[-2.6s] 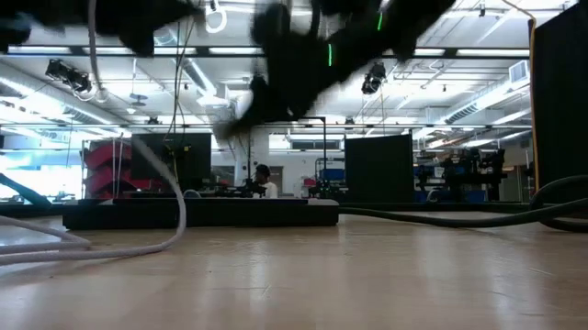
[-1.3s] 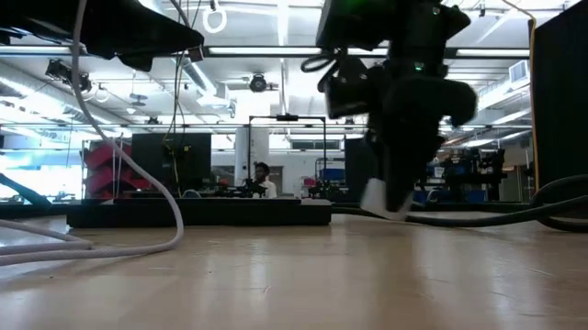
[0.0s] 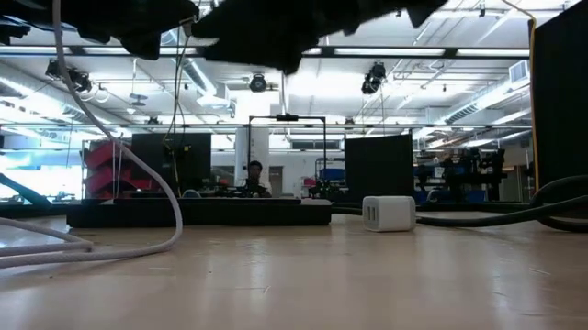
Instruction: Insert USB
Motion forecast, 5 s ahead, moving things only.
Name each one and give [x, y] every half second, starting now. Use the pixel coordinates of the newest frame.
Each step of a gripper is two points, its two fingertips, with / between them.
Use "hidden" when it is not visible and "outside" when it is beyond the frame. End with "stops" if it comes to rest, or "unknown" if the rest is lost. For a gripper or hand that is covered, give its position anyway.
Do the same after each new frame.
white braided USB cable: [93, 192] [105, 192] [110, 208] [118, 211] [118, 210] [119, 210] [118, 211] [120, 217] [123, 219] stops
robot's left gripper: [194, 10]/[193, 10] [205, 47]/[205, 47] [205, 82]/[205, 82] [213, 80]/[213, 80] [211, 78]/[211, 78] [212, 77]/[212, 78] [209, 78]/[209, 78] [212, 102]/[211, 103] [217, 111]/[217, 112] [223, 113]/[223, 114] [225, 111]/[225, 112]
robot's right gripper: [192, 32]/[202, 52] [174, 79]/[183, 98] [180, 63]/[189, 85] [177, 53]/[183, 78] [179, 38]/[183, 63] [184, 63]/[184, 64] [188, 52]/[188, 68] [218, 55]/[220, 84] [206, 77]/[212, 110] [201, 81]/[207, 111] [207, 106]/[208, 109]

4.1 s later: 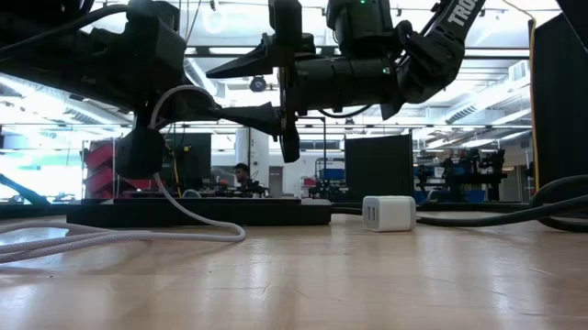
white braided USB cable: [123, 219] [125, 219] [125, 220] [126, 222] [129, 227] [137, 238] [142, 244] stops
robot's left gripper: [218, 111]/[218, 111] [224, 113]/[224, 114] [224, 111]/[224, 111] [199, 69]/[202, 87] [173, 21]/[179, 28] [162, 89]/[161, 86] [163, 92]/[161, 84] [166, 77]/[164, 65] [194, 49]/[194, 48] [246, 19]/[246, 19] [190, 2]/[190, 2]
robot's right gripper: [206, 78]/[213, 111] [200, 86]/[207, 114] [208, 107]/[208, 108] [208, 101]/[208, 101] [223, 140]/[223, 140] [267, 213]/[267, 214] [283, 209]/[282, 227] [294, 76]/[287, 107] [307, 37]/[307, 38] [361, 9]/[361, 9] outside

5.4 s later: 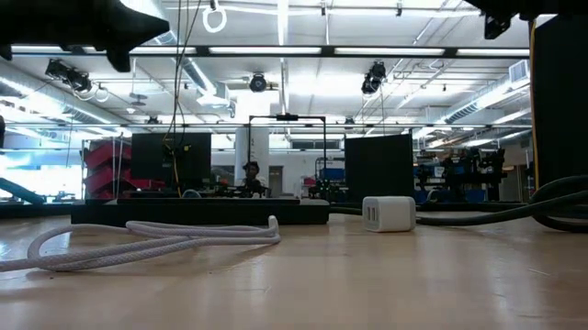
robot's left gripper: [170, 25]/[170, 25] [166, 68]/[166, 68] [166, 94]/[166, 94] [162, 107]/[162, 107] [162, 121]/[162, 121] [160, 108]/[160, 108] [155, 97]/[155, 97] stops
robot's right gripper: outside [468, 35]/[468, 35] [459, 80]/[459, 80] [462, 84]/[462, 84] [464, 88]/[464, 88] [461, 86]/[461, 86] [462, 86]/[462, 86] [461, 98]/[461, 98] [460, 105]/[460, 105] stops

